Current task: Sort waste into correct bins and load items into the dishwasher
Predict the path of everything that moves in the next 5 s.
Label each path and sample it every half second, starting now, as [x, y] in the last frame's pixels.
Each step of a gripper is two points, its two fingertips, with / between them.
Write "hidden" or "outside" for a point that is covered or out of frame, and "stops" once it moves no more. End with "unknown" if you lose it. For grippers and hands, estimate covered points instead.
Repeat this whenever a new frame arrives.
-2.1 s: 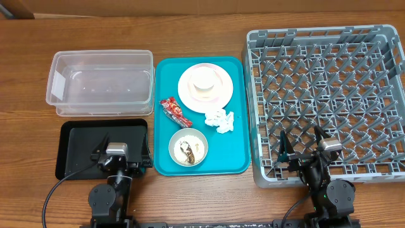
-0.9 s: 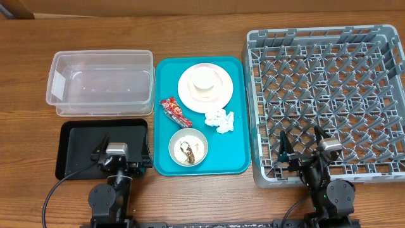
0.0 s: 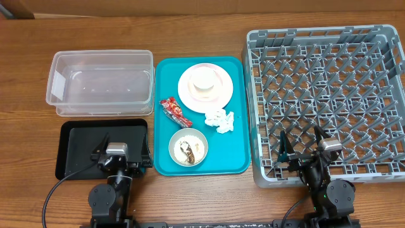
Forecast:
robot's left gripper: [111, 133]/[145, 134] [110, 133]/[145, 134] [122, 135]/[157, 143] [133, 142]/[166, 155] [161, 111]/[162, 111] [186, 129]/[189, 129] [201, 138]/[211, 140] [202, 146]/[209, 147] [203, 148]/[208, 149] [203, 151]/[206, 152] [202, 151]/[205, 152]

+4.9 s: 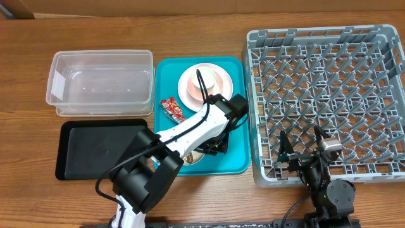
small grey bowl: [187, 146] [186, 146] [185, 144] [174, 142] [145, 139] [125, 138] [110, 139] [95, 140] [90, 136] [97, 131] [98, 128]
brown food scrap: [187, 151] [186, 151] [185, 151] [174, 148] [147, 143] [127, 142] [110, 144] [93, 146] [89, 143] [94, 143] [88, 160]
white rice: [188, 148] [187, 148] [186, 146] [175, 144] [148, 141] [127, 141] [110, 143] [93, 146] [89, 144] [97, 149] [101, 155]
robot's left gripper: [203, 152]/[205, 152] [203, 150]/[204, 150] [203, 150]/[203, 150] [199, 142]/[199, 142] [162, 133]/[162, 133] [140, 129]/[141, 129] [114, 125]/[114, 125] [93, 128]/[93, 128] [89, 125]/[89, 125] [96, 123]/[96, 123] [95, 120]/[95, 120]

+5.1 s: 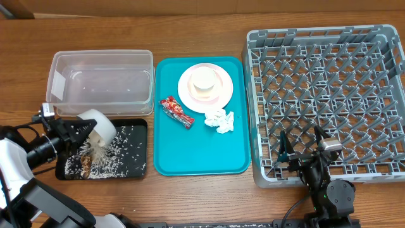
small grey bowl: [98, 127] [103, 128] [104, 124] [104, 123] [106, 121] [108, 122] [122, 127] [155, 137] [176, 149] [179, 150] [180, 151]
robot's left gripper: [96, 121]/[96, 121] [99, 121]/[99, 121] [98, 118]/[98, 118] [98, 117]/[98, 117] [100, 116]/[100, 116] [104, 118]/[104, 118] [113, 117]/[113, 117] [172, 136]/[173, 136] [197, 151]/[197, 151] [195, 152]/[198, 152] [194, 136]/[200, 136]

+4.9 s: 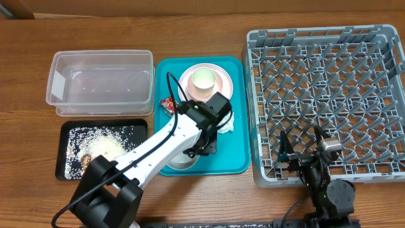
red snack wrapper: [177, 112] [177, 112] [177, 112] [177, 112] [177, 112] hidden hidden hidden hidden hidden [99, 85]
robot's left gripper: [194, 148]/[200, 149] [173, 112]/[186, 108] [174, 118]/[185, 112] [175, 121]/[184, 117] [176, 121]/[185, 116] [180, 122]/[189, 118] [178, 124]/[187, 119] [183, 123]/[183, 123] [166, 88]/[166, 88] [109, 87]/[109, 87] [107, 90]/[109, 88]

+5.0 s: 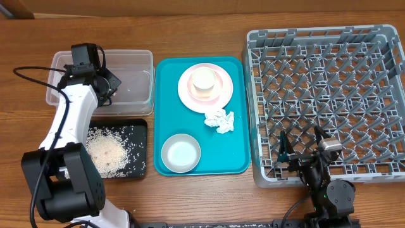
crumpled white napkin: [220, 120] [220, 120] [220, 120] [220, 120] [220, 120] [219, 123] [220, 127] [218, 129] [218, 131] [218, 135] [219, 137]
robot's left gripper: [107, 89]/[108, 88] [98, 94]/[111, 83] [127, 83]/[140, 76] [188, 98]/[210, 99] [214, 104]/[237, 111] [215, 115]/[234, 120] [216, 120]/[231, 123] [212, 124]/[229, 128] [211, 127]/[228, 131] [215, 130]/[230, 134] [221, 134]/[222, 134]

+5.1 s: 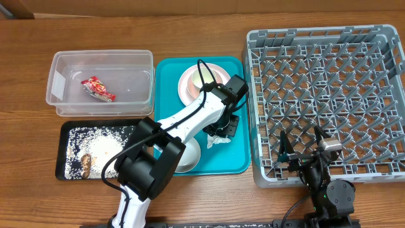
red snack wrapper: [98, 89] [98, 89] [98, 89] [98, 89] [84, 86] stops
crumpled white napkin: [219, 137] [220, 124] hidden [127, 88] [132, 90] stops
white cup: [204, 81] [204, 81] [204, 81] [204, 81] [204, 81] [204, 81] [204, 81] [204, 81] [203, 82] [209, 77] [216, 69]
robot's left gripper: [222, 134]/[222, 134] [223, 120]/[223, 120] [146, 75]/[146, 75] [119, 87]/[139, 80] [141, 76]/[158, 70] [194, 69]/[209, 68] [193, 76]/[208, 74] [194, 82]/[203, 81] [194, 82]/[194, 82] [194, 79]/[194, 79] [204, 69]/[204, 69]

